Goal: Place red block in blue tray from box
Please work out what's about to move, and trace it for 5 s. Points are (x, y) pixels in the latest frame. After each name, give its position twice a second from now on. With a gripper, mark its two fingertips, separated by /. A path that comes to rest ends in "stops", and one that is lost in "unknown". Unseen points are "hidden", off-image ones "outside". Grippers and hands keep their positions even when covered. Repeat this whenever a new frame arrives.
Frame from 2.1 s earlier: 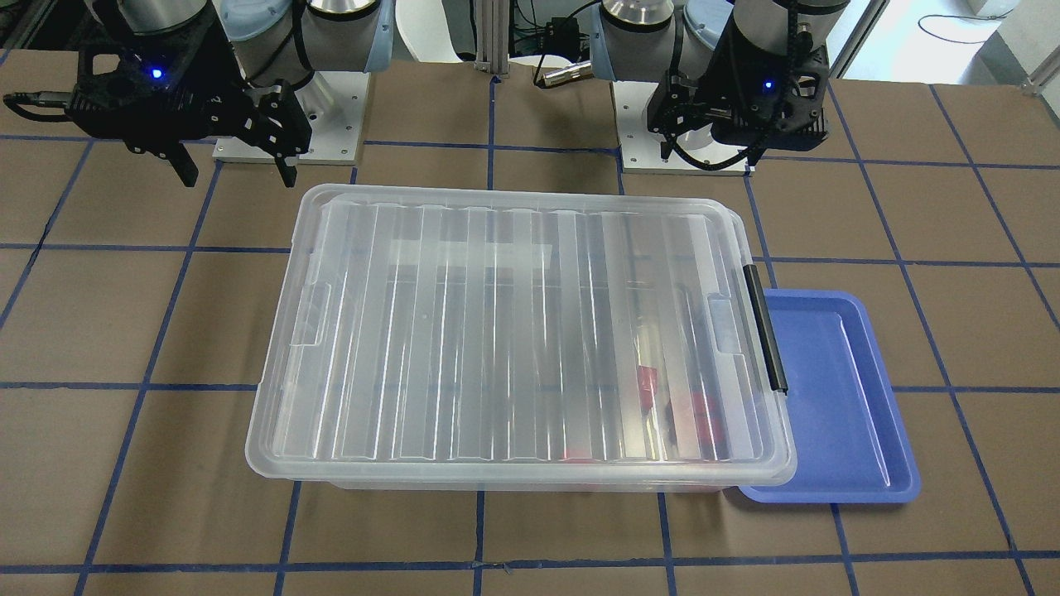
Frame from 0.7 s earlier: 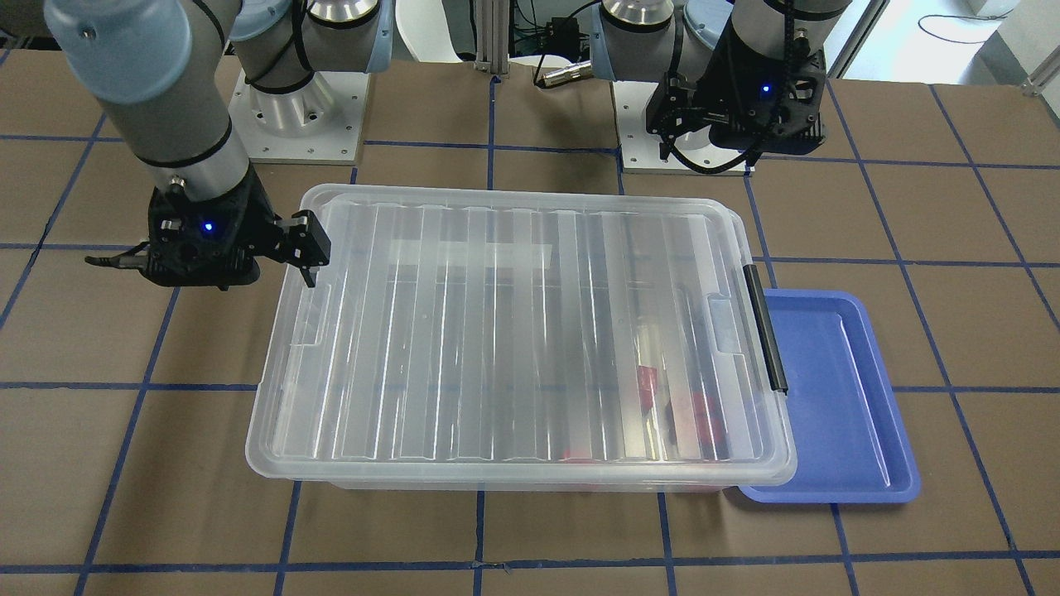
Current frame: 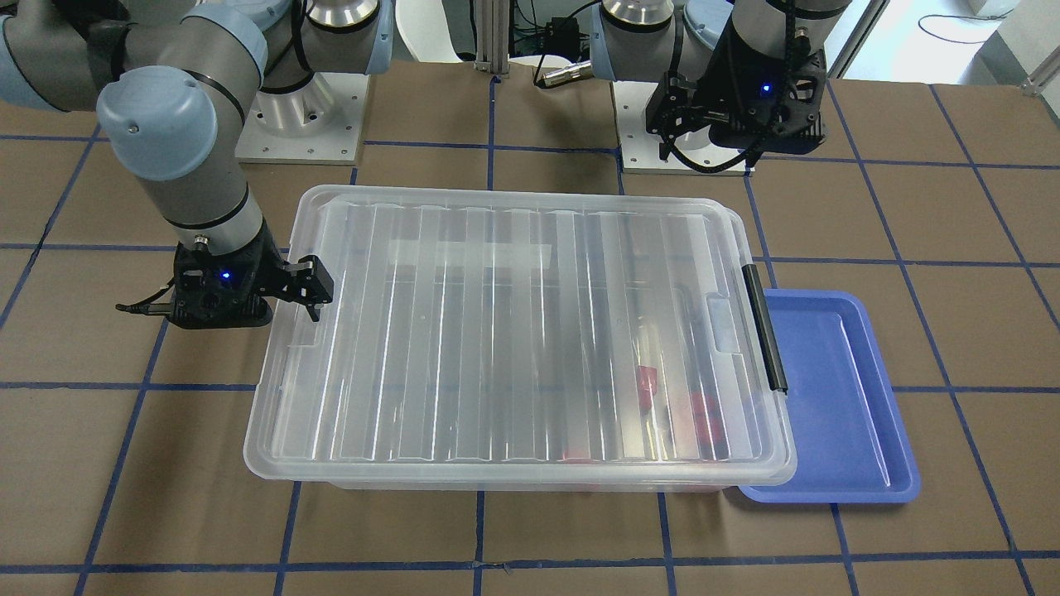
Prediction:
clear plastic box lid: (518, 333) (489, 332) (459, 331) (419, 330) (375, 329) (338, 327) (318, 325) stops
robot's left gripper: (746, 160)/(668, 153) (746, 161)/(668, 153) (747, 162)/(669, 155) (747, 165)/(669, 157) (750, 171)/(672, 164) (760, 213)/(685, 209) (742, 281)/(671, 278) (720, 302)/(667, 299) (705, 326)/(656, 324) (690, 346)/(645, 343) (671, 360)/(627, 357)
robot's right gripper: (312, 316)/(240, 319) (283, 319)/(209, 322) (242, 322)/(167, 325) (202, 321)/(124, 328) (151, 316)/(71, 326) (118, 310)/(36, 323) (96, 306)/(14, 318) (89, 303)/(7, 314) (57, 287)/outside (20, 191)/outside (40, 140)/outside

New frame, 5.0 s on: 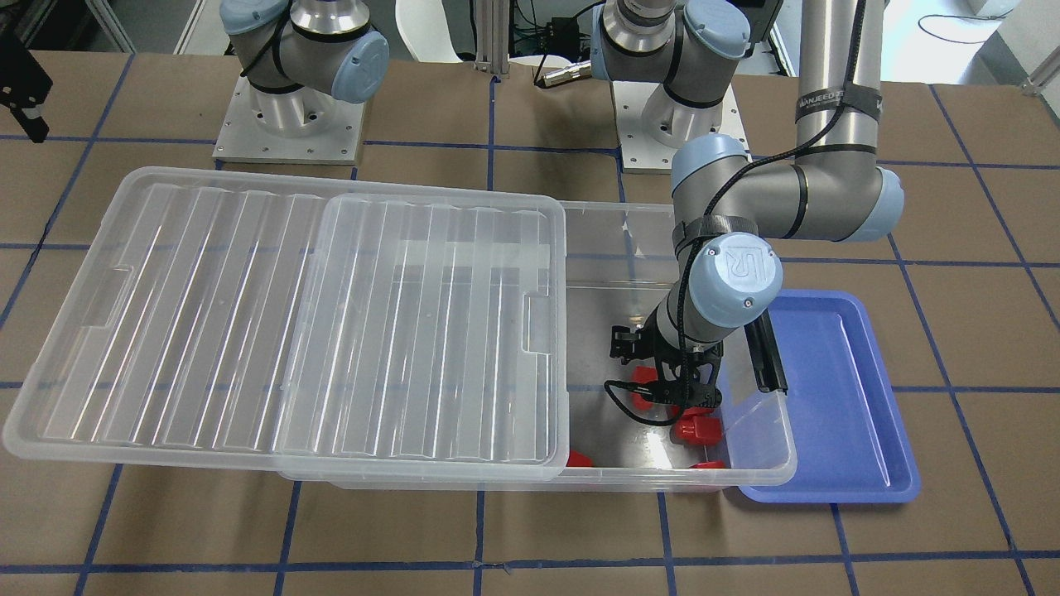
red block: (643, 387) (643, 387) (645, 386) (652, 383) (697, 354) (767, 335) (793, 356) (818, 377) (826, 391) (815, 397) (810, 401)
robot's left gripper: (670, 361)/(627, 357) (664, 370)/(622, 366) (653, 376)/(626, 374) (658, 381)/(635, 379) (692, 332)/(665, 330) (807, 316)/(779, 315) (873, 339)/(848, 338) (850, 367)/(827, 365) (829, 379)/(808, 377) (822, 388)/(802, 386) (826, 393)/(796, 389)
robot's right gripper: (42, 141)/outside (178, 193)/(84, 191) (259, 230)/(170, 228) (260, 241)/(170, 239) (259, 241)/(168, 240) (258, 240)/(167, 239) (248, 240)/(156, 239) (134, 231)/(30, 235) (7, 202)/outside outside (26, 262)/outside

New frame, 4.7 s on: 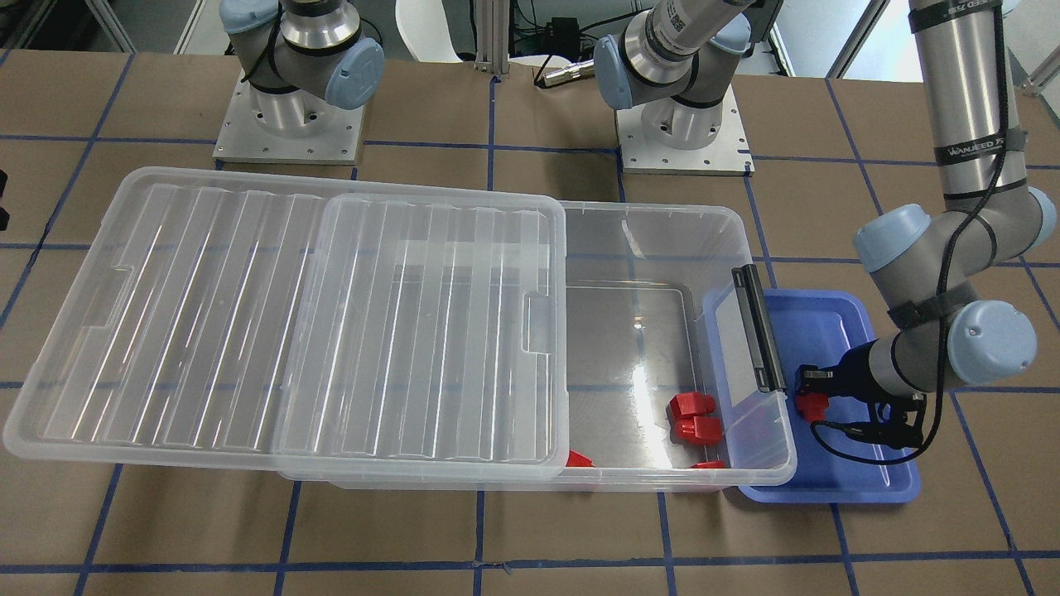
clear plastic box lid: (310, 324) (312, 324) (314, 324) (324, 325) (359, 328) (400, 331) (449, 332) (487, 333) (502, 333) (517, 333) (520, 333)
robot's left gripper: (821, 390)/(800, 388) (843, 392)/(793, 386) (884, 366)/(822, 360) (886, 310)/(814, 308) (815, 253)/(738, 252) (779, 216)/(702, 213) (769, 205)/(693, 202) (765, 190)/(690, 186) stops
robot's right gripper: outside (44, 278)/outside (73, 281)/(0, 289) (89, 284)/(20, 287) (124, 289)/(55, 291) (164, 303)/(94, 300) (206, 317)/(136, 311) (252, 318)/(182, 312) (270, 318)/(199, 313) (245, 304)/(167, 298) (220, 222)/(132, 216)

